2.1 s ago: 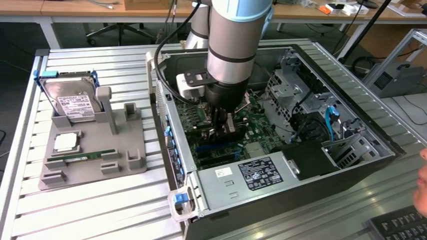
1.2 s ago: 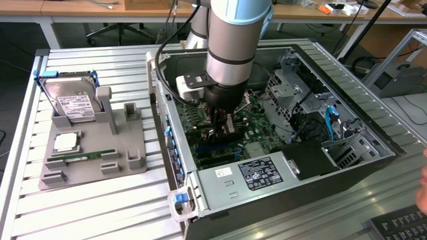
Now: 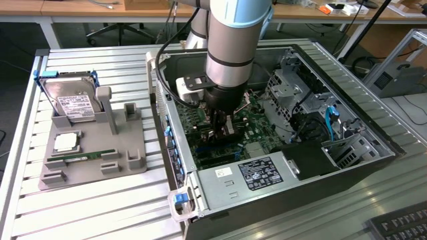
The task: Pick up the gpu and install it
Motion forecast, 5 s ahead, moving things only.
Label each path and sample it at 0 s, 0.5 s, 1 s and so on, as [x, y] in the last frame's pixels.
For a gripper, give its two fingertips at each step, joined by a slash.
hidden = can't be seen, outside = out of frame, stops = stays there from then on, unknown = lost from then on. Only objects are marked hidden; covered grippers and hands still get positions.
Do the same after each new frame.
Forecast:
gripper: [215, 134]/[217, 140] [215, 134]/[217, 140] [215, 135]/[217, 141] [215, 135]/[217, 141] [214, 134]/[217, 142] [214, 132]/[218, 140] [215, 126]/[219, 134] [216, 123]/[218, 127] [219, 124]/[219, 125] [230, 123]/[230, 123] [232, 123]/[232, 123]

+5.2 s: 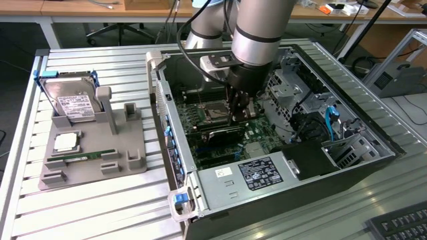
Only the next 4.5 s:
gripper: [232, 123]/[232, 123] [231, 123]/[231, 123] [224, 124]/[224, 124] [217, 125]/[217, 125] [211, 127]/[211, 127] [207, 129]/[207, 129] [207, 130]/[207, 130] stops

